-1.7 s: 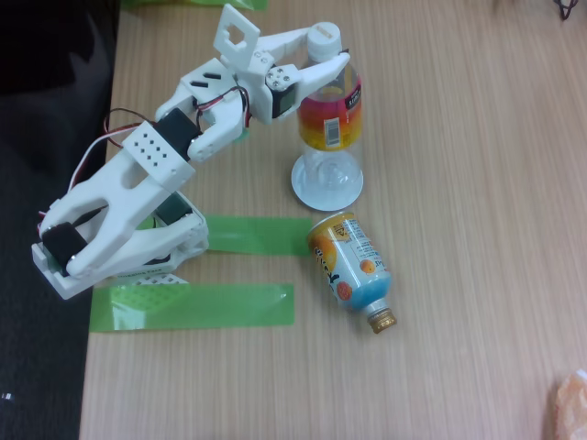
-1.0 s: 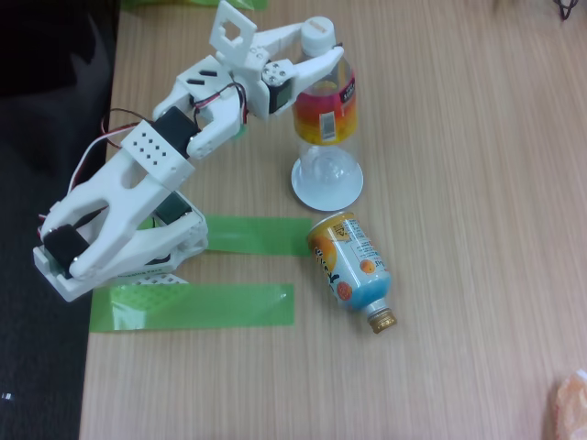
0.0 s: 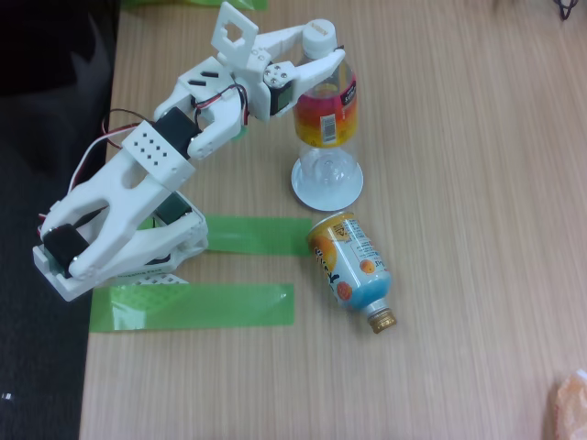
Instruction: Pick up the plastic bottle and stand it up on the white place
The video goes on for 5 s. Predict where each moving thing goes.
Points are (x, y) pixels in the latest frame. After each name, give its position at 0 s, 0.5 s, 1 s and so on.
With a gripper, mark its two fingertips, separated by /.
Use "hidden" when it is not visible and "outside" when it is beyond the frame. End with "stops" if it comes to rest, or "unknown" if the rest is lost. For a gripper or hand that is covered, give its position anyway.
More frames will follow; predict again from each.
clear plastic bottle with pink and yellow label: (326, 109) (325, 113) (325, 115) (325, 115) (326, 115) (334, 119) (324, 116) (315, 108) (318, 112) (325, 121) (325, 124)
small round white plate: (327, 180) (327, 180) (327, 180) (327, 180) (327, 180) (327, 180) (324, 174) (317, 162) (318, 164) stops
gripper: (319, 30)/(335, 35) (322, 36)/(338, 41) (323, 36)/(338, 41) (323, 36)/(338, 41) (323, 36)/(339, 41) (323, 36)/(347, 43) (323, 36)/(346, 43) (323, 35)/(333, 38) (323, 35)/(333, 38) (337, 47)/(347, 51) (335, 47)/(345, 51)

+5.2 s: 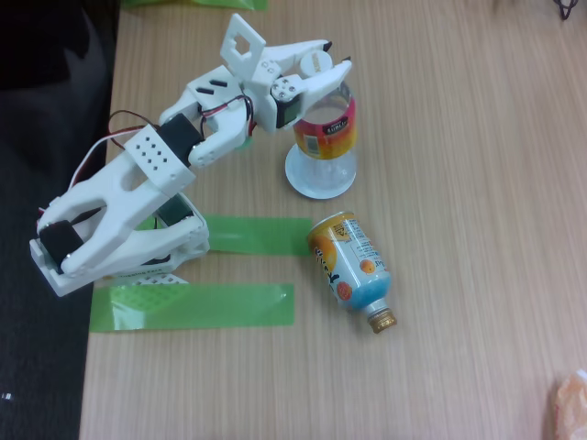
clear plastic bottle with pink and yellow label: (325, 125) (323, 122) (326, 119) (320, 130) (309, 127) (301, 116) (298, 117) (298, 118) stops
gripper: (334, 46)/(344, 50) (329, 41)/(339, 45) (328, 39)/(337, 41) (319, 50)/(329, 52) (304, 40)/(314, 42) (295, 31)/(306, 33) (291, 32)/(302, 33) (291, 32)/(302, 33) (297, 38)/(307, 39) (300, 34)/(311, 35) (301, 30)/(311, 31)

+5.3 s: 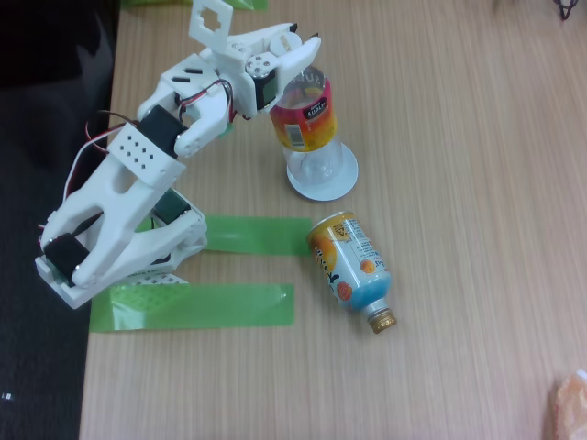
clear plastic bottle with pink and yellow label: (304, 115) (304, 115) (305, 111) (306, 110) (306, 111) (310, 114) (312, 115) (313, 113) (316, 117) (327, 123) (329, 122)
gripper: (301, 29)/(311, 30) (301, 29)/(312, 30) (301, 23)/(312, 24) (308, 24)/(319, 25) (308, 24)/(319, 25) (312, 27)/(323, 28) (316, 28)/(327, 29) (318, 24)/(329, 25) (319, 22)/(336, 23) (319, 22)/(345, 24) (319, 23)/(358, 25)

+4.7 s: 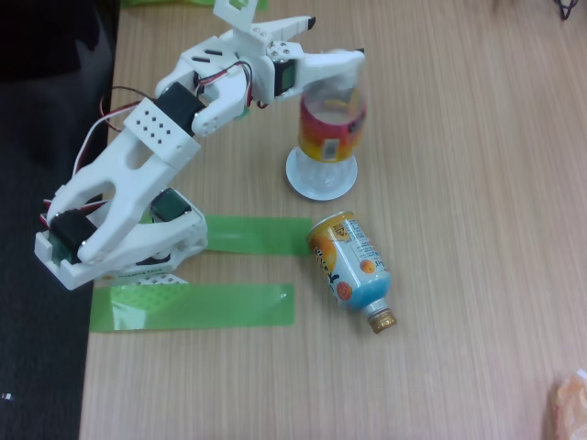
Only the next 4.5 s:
gripper: (319, 23)/(354, 25) (319, 23)/(358, 25) (311, 5)/(342, 14) (273, 44)/(270, 69) (207, 43)/(184, 68) (141, 46)/(91, 49) (106, 64)/(66, 42) (67, 62)/(53, 34) (50, 68)/(55, 37) (36, 109)/(36, 108)

